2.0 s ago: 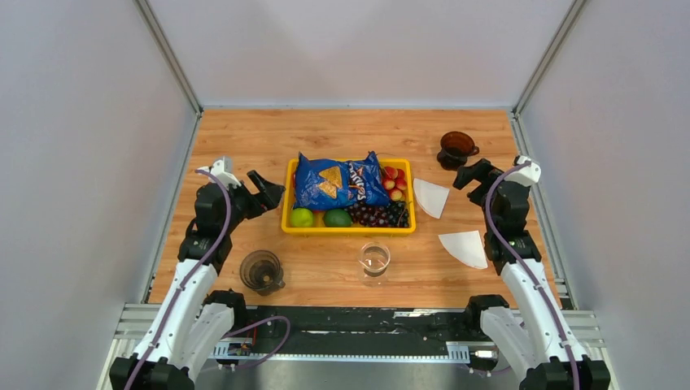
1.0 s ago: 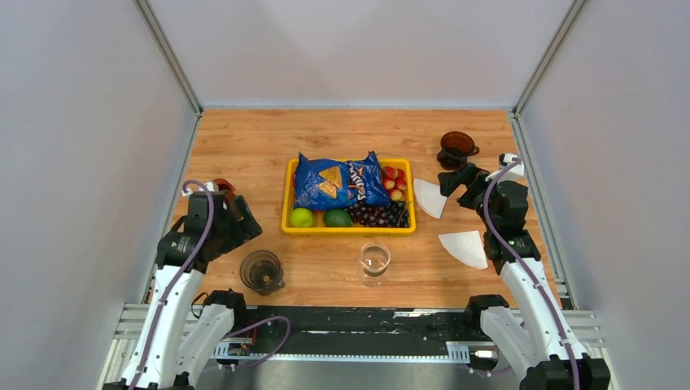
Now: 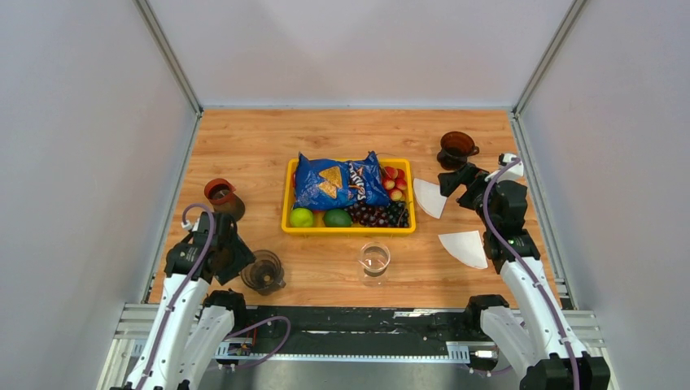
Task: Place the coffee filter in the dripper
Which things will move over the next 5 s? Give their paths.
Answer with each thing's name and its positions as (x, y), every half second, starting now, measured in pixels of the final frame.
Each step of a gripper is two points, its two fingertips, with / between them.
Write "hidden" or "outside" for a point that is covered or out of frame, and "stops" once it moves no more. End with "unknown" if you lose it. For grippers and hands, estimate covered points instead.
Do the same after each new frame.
smoky transparent dripper: (262, 271) (262, 271) (262, 271) (266, 269) (268, 265) (269, 258) (265, 245) (253, 207) (234, 169) (204, 158) (211, 172)
robot's left gripper: (236, 273)/(252, 260) (234, 273)/(249, 260) (235, 274)/(248, 261) (243, 276)/(257, 264) (250, 271)/(258, 265) (259, 259)/(259, 259) (252, 249)/(252, 249) (241, 217)/(241, 217) (227, 169)/(227, 169) (193, 171)/(193, 171) (201, 185)/(201, 184)
robot's right gripper: (441, 174)/(467, 183) (442, 174)/(468, 183) (444, 174)/(471, 184) (453, 173)/(481, 184) stops

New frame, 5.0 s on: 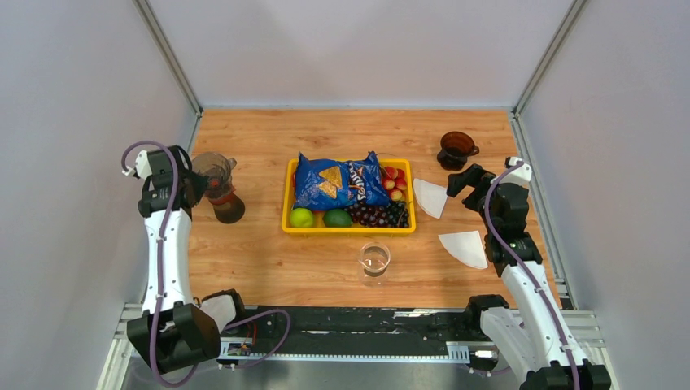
robot's left gripper: (201, 185)/(201, 184) (201, 186)/(201, 185) (203, 186)/(204, 185) (203, 188)/(204, 186) (201, 190)/(203, 186) (201, 191)/(204, 184) (202, 192)/(206, 182) (205, 191)/(211, 180) (200, 196)/(213, 171) (193, 193)/(210, 166) (250, 172)/(273, 161)

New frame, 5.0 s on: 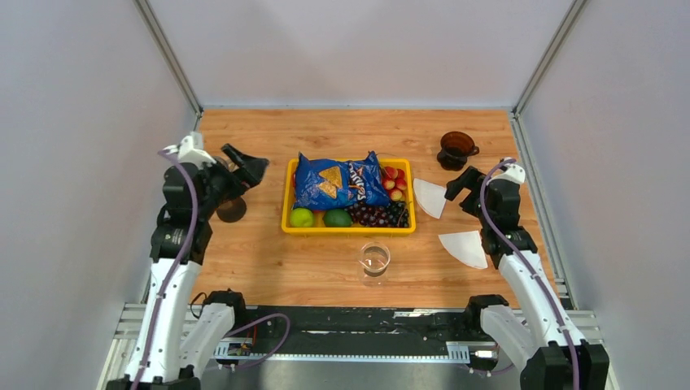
white paper coffee filter: (430, 197) (430, 197) (430, 197) (430, 197) (431, 197) (433, 197) (431, 179) (401, 186) (389, 190) stops
robot's left gripper: (245, 173)/(267, 160) (303, 184)/(326, 185) (300, 180)/(323, 181) (295, 180)/(320, 179) (294, 180)/(319, 180) (296, 182)/(320, 182) (306, 186)/(328, 188) (338, 198)/(354, 205) (353, 195)/(370, 203) (352, 190)/(371, 194) (352, 188)/(372, 192)
robot's right gripper: (450, 183)/(477, 197) (445, 192)/(470, 208) (434, 195)/(454, 206) (433, 200)/(447, 206) (438, 201)/(444, 204) (444, 202)/(444, 202) (443, 182)/(443, 183) (411, 189)/(411, 189) (399, 194)/(399, 194) stops

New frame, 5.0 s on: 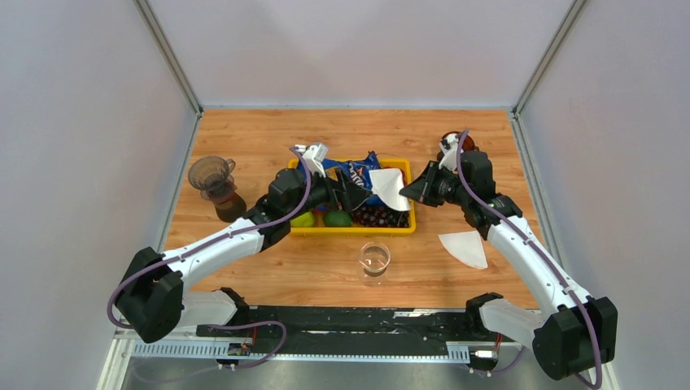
white paper coffee filter: (389, 187) (389, 187) (386, 187) (382, 190) (374, 192) (369, 192) (363, 193) (362, 195) (363, 195) (361, 191) (359, 188)
robot's left gripper: (352, 188)/(372, 192) (352, 187)/(372, 190) (356, 189)/(376, 190) (360, 189)/(378, 189) (366, 188)/(374, 187) (368, 184)/(368, 184) (359, 190)/(359, 190) stops
robot's right gripper: (401, 191)/(401, 191) (400, 191)/(400, 191) (399, 190)/(399, 190) (391, 193)/(392, 193) (385, 195)/(385, 195) (378, 191)/(393, 196) (353, 205)/(378, 186) (354, 205)/(377, 185) (369, 190)/(384, 180) (371, 181)/(377, 178) (375, 179)/(375, 179)

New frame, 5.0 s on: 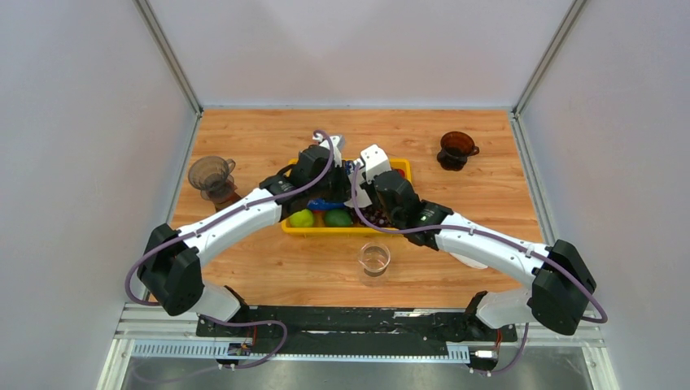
white paper coffee filter: (359, 187) (358, 185) (358, 184) (362, 183) (358, 181) (356, 183) (343, 181) (325, 172) (250, 162) (231, 166) (215, 168)
robot's left gripper: (355, 192)/(355, 192) (347, 188)/(351, 189) (345, 187)/(352, 187) (340, 185)/(358, 187) (342, 181)/(343, 181) (341, 181)/(341, 181) (339, 183)/(339, 183) (311, 162)/(311, 162) (232, 162)/(232, 162) (202, 178)/(202, 178) (194, 176)/(194, 176)
robot's right gripper: (375, 179)/(375, 179) (374, 178)/(374, 178) (374, 175)/(374, 175) (374, 174)/(374, 174) (374, 174)/(374, 174) (372, 177)/(374, 176) (346, 187)/(376, 170) (408, 164)/(442, 166) (440, 170)/(472, 180) (443, 171)/(475, 181) (445, 170)/(478, 181)

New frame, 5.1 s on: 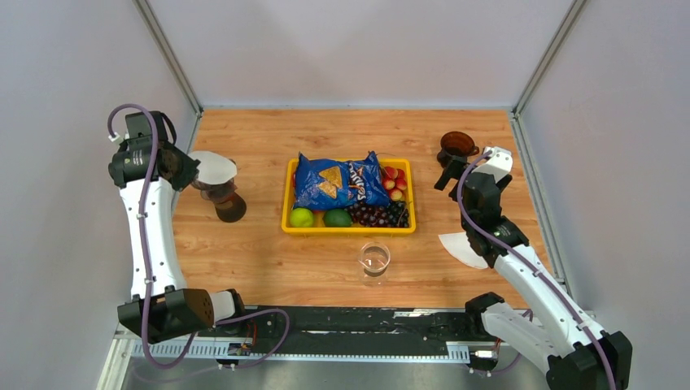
robot's left gripper: (194, 176)/(194, 176) (189, 182)/(198, 170) (172, 176)/(196, 147) (187, 163)/(208, 139) (194, 166)/(202, 158) (203, 170)/(211, 164) (209, 180)/(216, 174) (211, 181)/(217, 175) (212, 179)/(218, 173) (211, 176)/(219, 169) (209, 174)/(218, 165)

